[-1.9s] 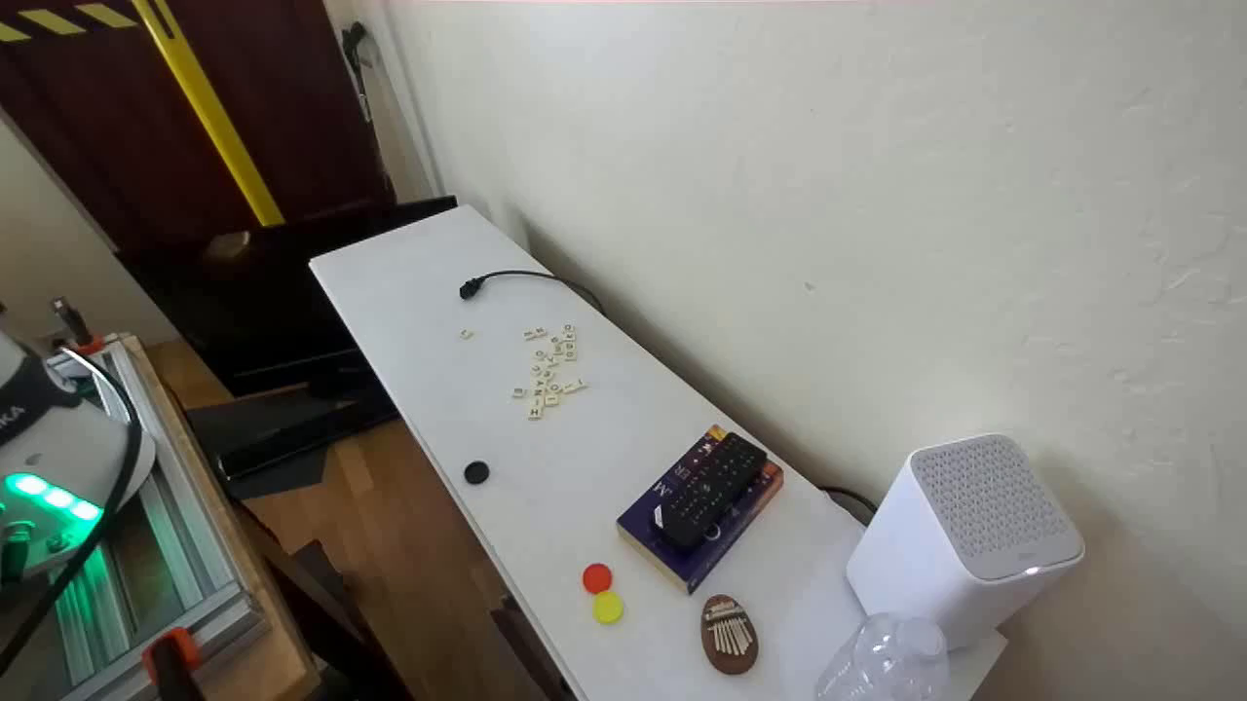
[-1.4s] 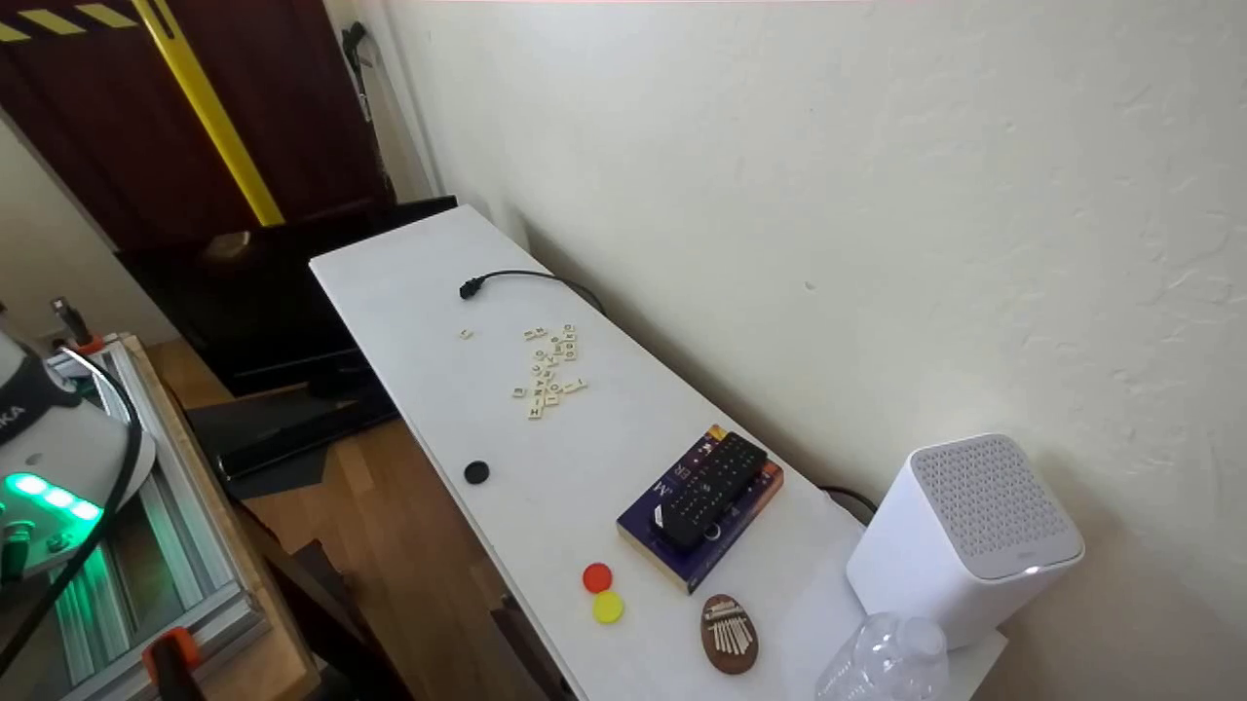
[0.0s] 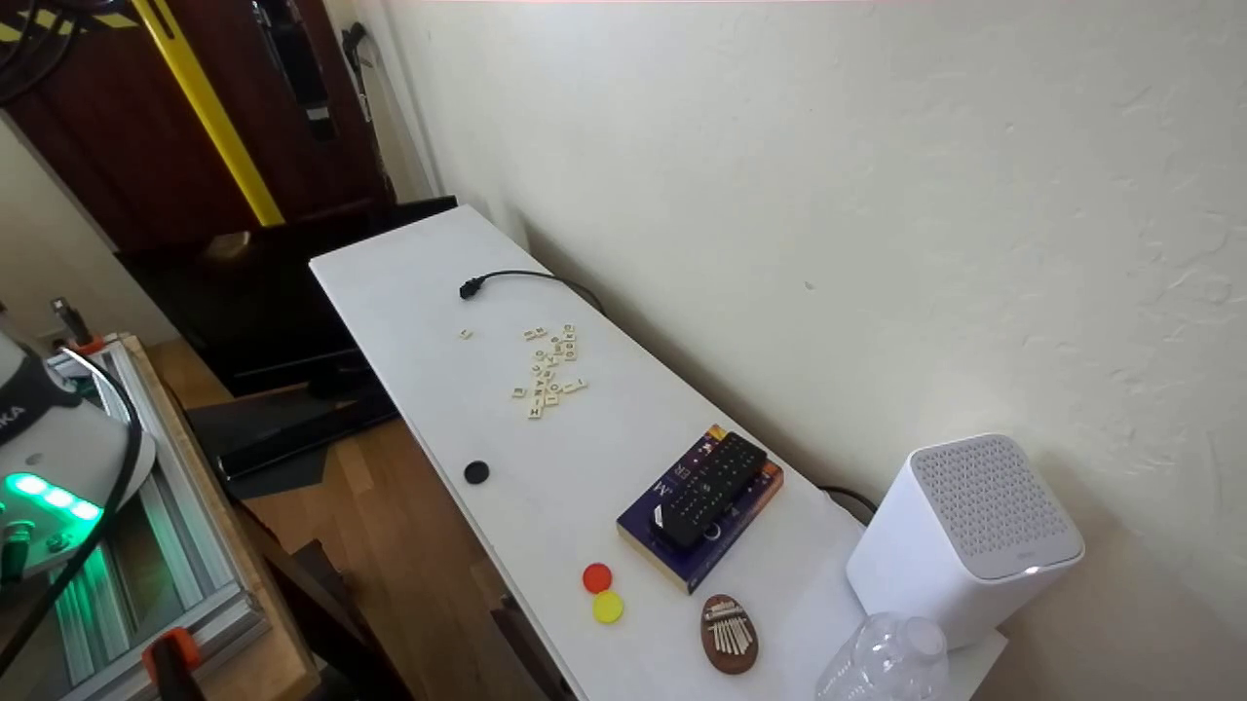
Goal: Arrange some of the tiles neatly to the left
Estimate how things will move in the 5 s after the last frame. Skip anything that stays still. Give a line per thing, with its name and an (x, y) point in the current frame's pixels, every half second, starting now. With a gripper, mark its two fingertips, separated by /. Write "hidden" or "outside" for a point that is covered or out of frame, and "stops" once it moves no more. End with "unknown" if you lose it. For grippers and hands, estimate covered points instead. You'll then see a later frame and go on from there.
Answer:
gripper: (330, 137)/(314, 101) (330, 136)/(314, 101) (379, 179)/(367, 144) (454, 242)/(442, 205) (480, 297)/(467, 258) (481, 296)/(468, 257) (491, 310)/(474, 274) (526, 330)/(506, 298) (543, 342)/(533, 328) (545, 346)/(544, 346) (549, 354)/(549, 354)

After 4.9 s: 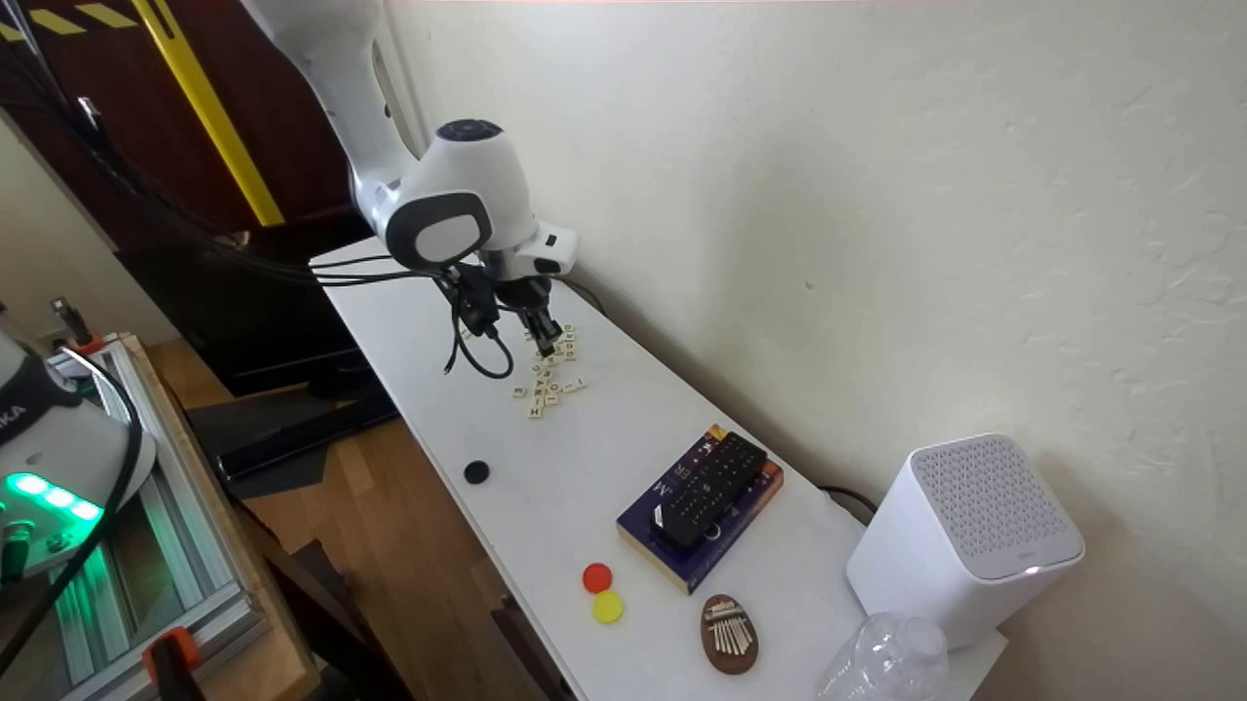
cream letter tile: (549, 362) (549, 362) (549, 362) (533, 364) (517, 365) (502, 365) stops
gripper: (547, 354)/(546, 353) (552, 357)/(552, 356) (552, 355)/(552, 355) (540, 361)/(540, 360) (520, 366)/(520, 366) (503, 361)/(503, 361) (496, 359)/(497, 359) (495, 357)/(495, 356) (519, 348)/(519, 348) (539, 342)/(539, 341) (539, 343)/(539, 343)

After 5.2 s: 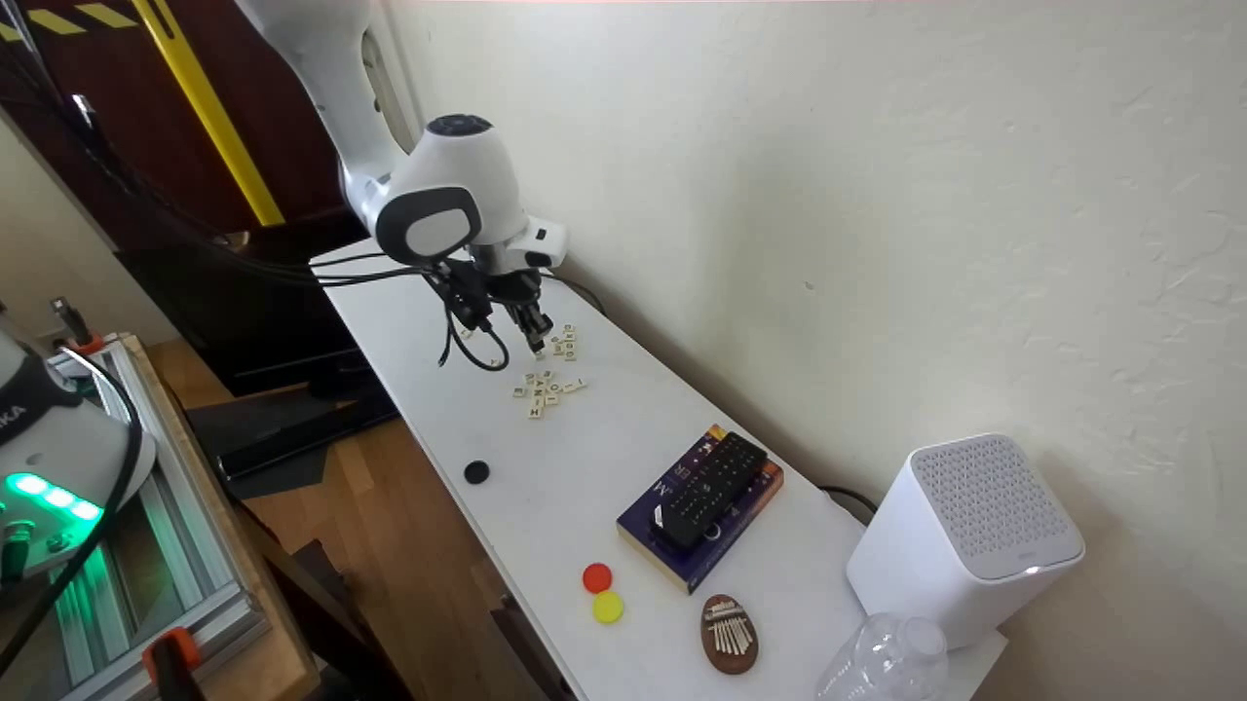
cream letter tile: (540, 354) (535, 360) (530, 366) (526, 372) (518, 373) (512, 374) stops
gripper: (537, 348)/(537, 348) (540, 353)/(540, 353) (536, 355)/(536, 354) (523, 369)/(523, 368) (514, 374)/(514, 373) (511, 373)/(511, 373) stops

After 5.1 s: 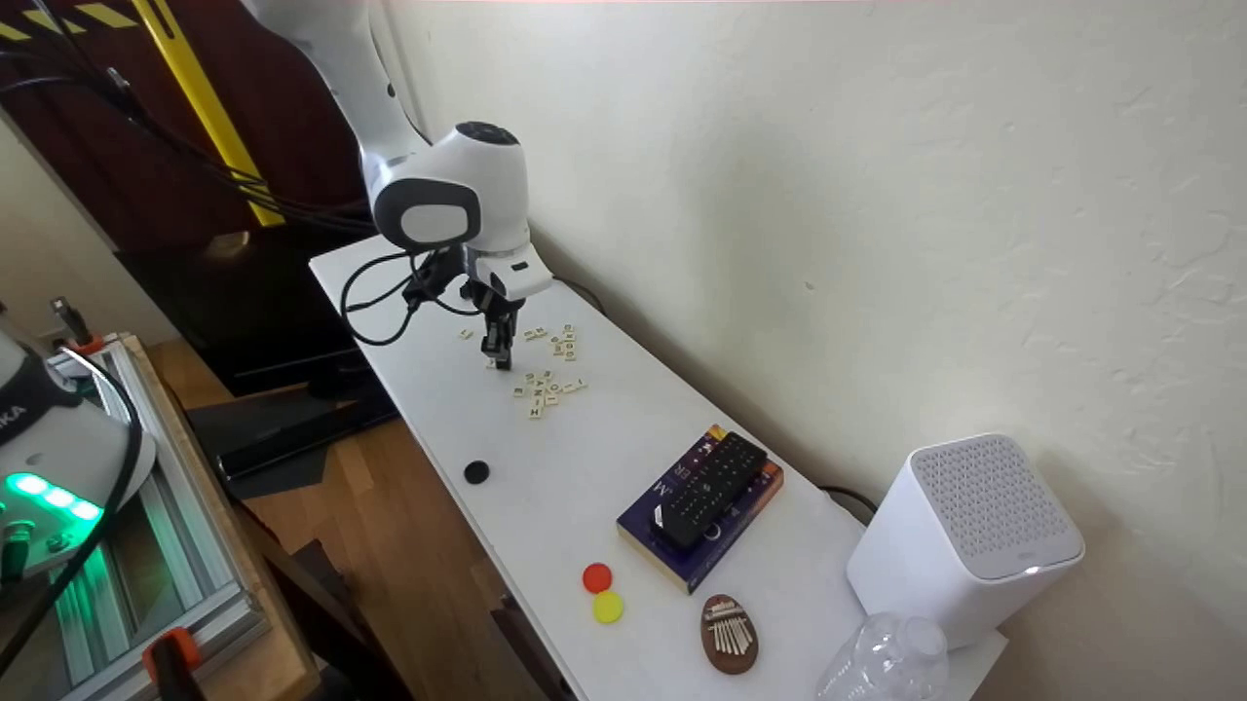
gripper: (503, 368)/(503, 367) (510, 367)/(510, 367) (513, 362)/(514, 361) (534, 365)/(534, 364) (532, 357)/(532, 356) (532, 369)/(531, 369) (526, 375)/(526, 375) stops

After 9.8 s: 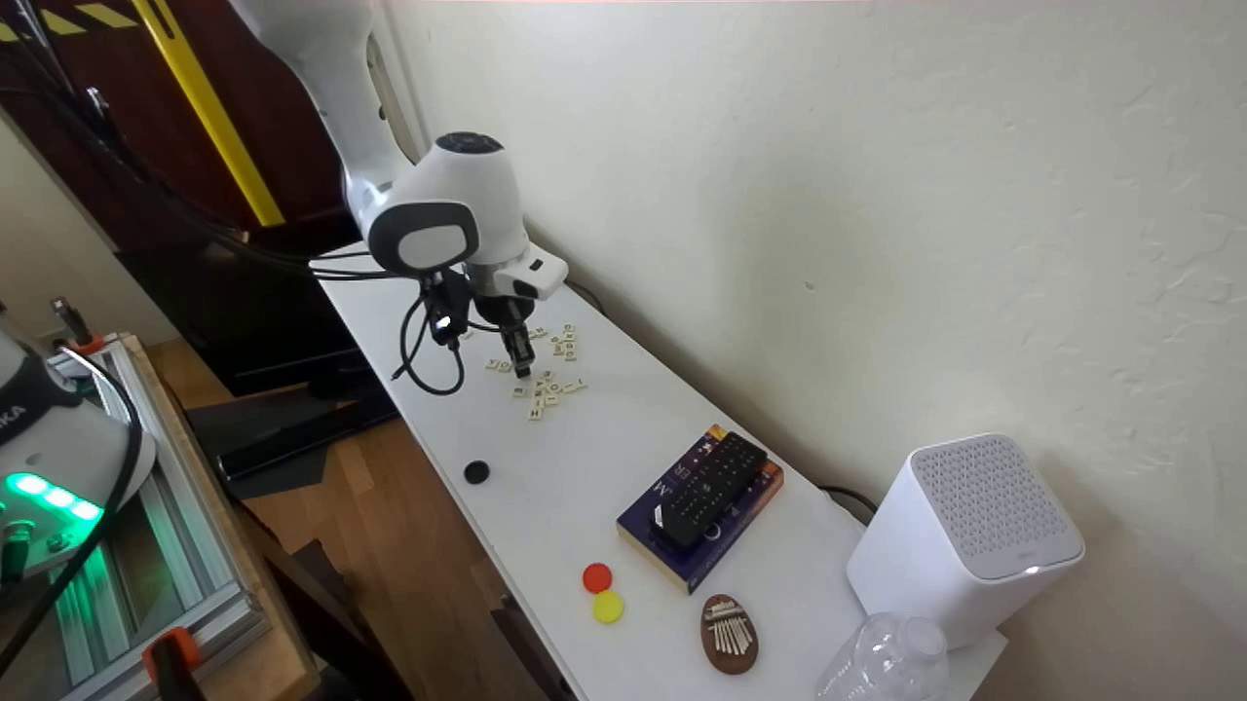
gripper: (522, 375)/(522, 374) (520, 372)/(520, 371) (524, 374)/(524, 373) (523, 371)/(524, 371) (525, 368)/(525, 368) (524, 363)/(524, 363) (523, 362)/(523, 362) (532, 354)/(532, 354) stops

